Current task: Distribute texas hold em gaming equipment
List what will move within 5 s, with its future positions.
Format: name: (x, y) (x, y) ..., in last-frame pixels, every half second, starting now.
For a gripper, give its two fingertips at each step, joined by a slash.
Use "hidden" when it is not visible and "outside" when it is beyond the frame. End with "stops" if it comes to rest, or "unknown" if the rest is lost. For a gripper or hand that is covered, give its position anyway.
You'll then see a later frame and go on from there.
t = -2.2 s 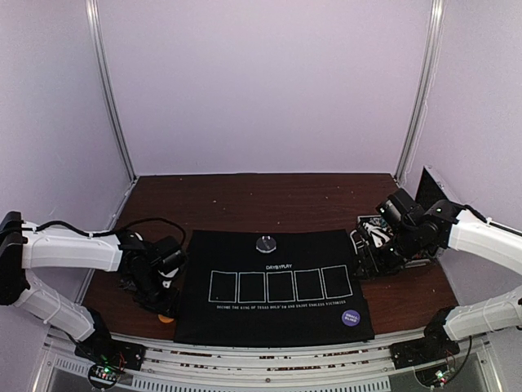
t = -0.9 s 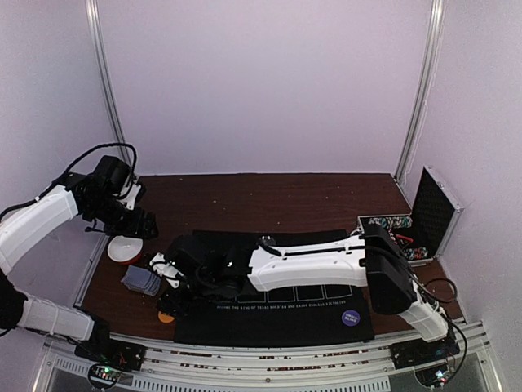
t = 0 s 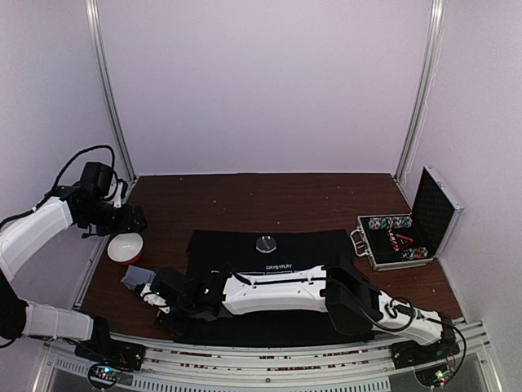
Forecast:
orange big blind button: (166, 315) hidden hidden (166, 316) (165, 318) hidden hidden hidden hidden (165, 333) (165, 333)
right gripper: (158, 320)/(171, 332) (158, 321)/(171, 332) (157, 318)/(170, 329) (155, 313)/(168, 323) (154, 314)/(167, 325) (155, 321)/(169, 332) (157, 330)/(172, 342) (158, 336)/(175, 348) stops

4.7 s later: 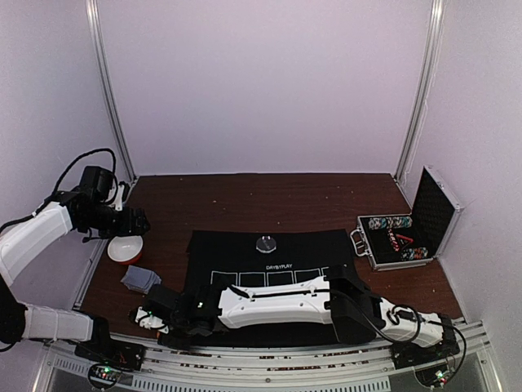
orange big blind button: (165, 333) (165, 333) hidden hidden hidden hidden hidden (155, 319) hidden hidden hidden
right gripper: (160, 339)/(177, 349) (160, 339)/(177, 349) (158, 348)/(177, 357) (157, 357)/(176, 366) (159, 362)/(180, 369) (163, 361)/(184, 368) (164, 354)/(182, 364) (159, 332)/(171, 345) (175, 330)/(187, 341) (187, 335)/(200, 343) (187, 336)/(201, 344)

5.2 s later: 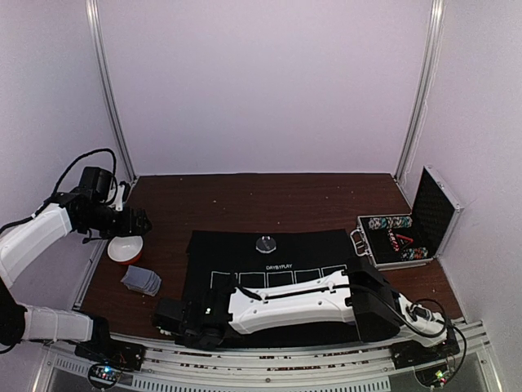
left gripper: (143, 234)/(151, 226) (143, 234)/(151, 226) (148, 229)/(156, 220) (170, 214)/(179, 204) (187, 208)/(196, 198) (185, 216)/(194, 205) (183, 224)/(192, 212) (182, 229)/(191, 216) stops
right gripper: (187, 336)/(201, 345) (196, 292)/(215, 307) (273, 233)/(287, 248) (351, 202)/(357, 213) (362, 208)/(368, 217) (364, 214)/(372, 220) (366, 219)/(376, 222) (367, 223)/(378, 223) (367, 220)/(378, 221) (366, 219)/(378, 220) (367, 223)/(378, 224)

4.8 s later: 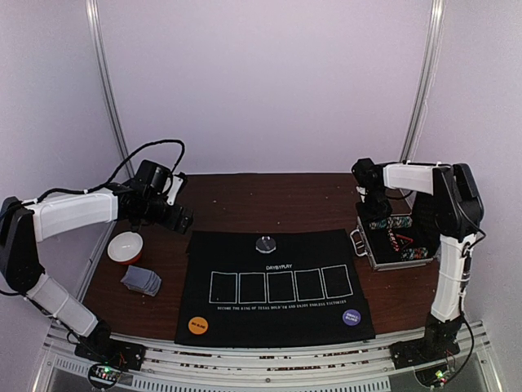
white and purple poker chip stack: (372, 223) (372, 221) (373, 216) (353, 201) (277, 264) (246, 278) (243, 277) (243, 276) (236, 281) (230, 283) (222, 283)
left gripper: (184, 233)/(193, 220) (184, 233)/(193, 220) (184, 233)/(193, 220) (181, 224)/(192, 211) (226, 272)/(249, 259) (230, 295)/(249, 283) (232, 286)/(247, 278) (234, 283)/(247, 276) (229, 288)/(242, 280) (223, 291)/(236, 282) (215, 292)/(228, 284)
right gripper: (366, 222)/(378, 223) (367, 221)/(378, 222) (367, 215)/(378, 216) (348, 202)/(358, 201) (272, 258)/(281, 269) (243, 272)/(250, 282) (241, 271)/(247, 281) (240, 270)/(247, 281) (234, 275)/(241, 285) (235, 268)/(247, 281) (240, 259)/(254, 271)

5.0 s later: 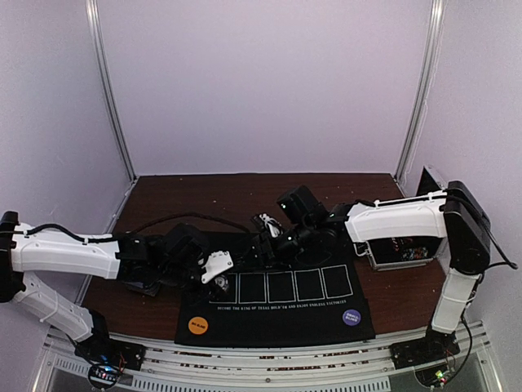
white and purple poker chip stack: (221, 283) hidden hidden hidden hidden hidden (194, 294) stops
left gripper: (214, 292)/(228, 284) (189, 308)/(201, 292) (184, 312)/(195, 295) (185, 312)/(196, 294) (189, 311)/(201, 292) (192, 307)/(206, 286) (195, 289)/(212, 267) (194, 282)/(211, 262) stops
right gripper: (241, 258)/(254, 270) (257, 252)/(266, 265) (265, 256)/(275, 269) (266, 256)/(276, 269) (269, 255)/(279, 268) (282, 243)/(290, 256) (338, 193)/(342, 205) (361, 204)/(372, 209) (370, 217)/(385, 219) stops

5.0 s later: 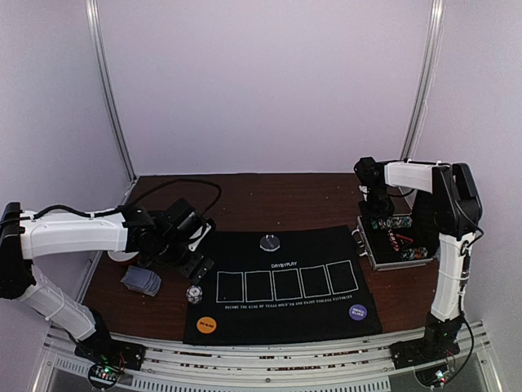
green poker chip stack: (378, 223) (378, 223) (378, 223) (379, 223) (380, 223) (381, 223) (383, 216) (362, 212) (322, 258) hidden hidden
left gripper: (195, 283)/(213, 262) (195, 283)/(213, 263) (196, 283)/(214, 264) (197, 285)/(214, 265) (197, 286)/(215, 266) (197, 287)/(215, 267) (196, 280)/(213, 260) (200, 262)/(221, 244) (237, 285)/(263, 271) (268, 314)/(292, 303) (271, 314)/(291, 302)
right gripper: (369, 220)/(384, 221) (369, 222)/(384, 223) (370, 222)/(384, 223) (372, 222)/(385, 223) (374, 223)/(386, 224) (375, 224)/(387, 224) (377, 217)/(388, 217) (357, 211)/(367, 215) (318, 253)/(327, 263) (297, 291)/(306, 302) (294, 289)/(304, 300)

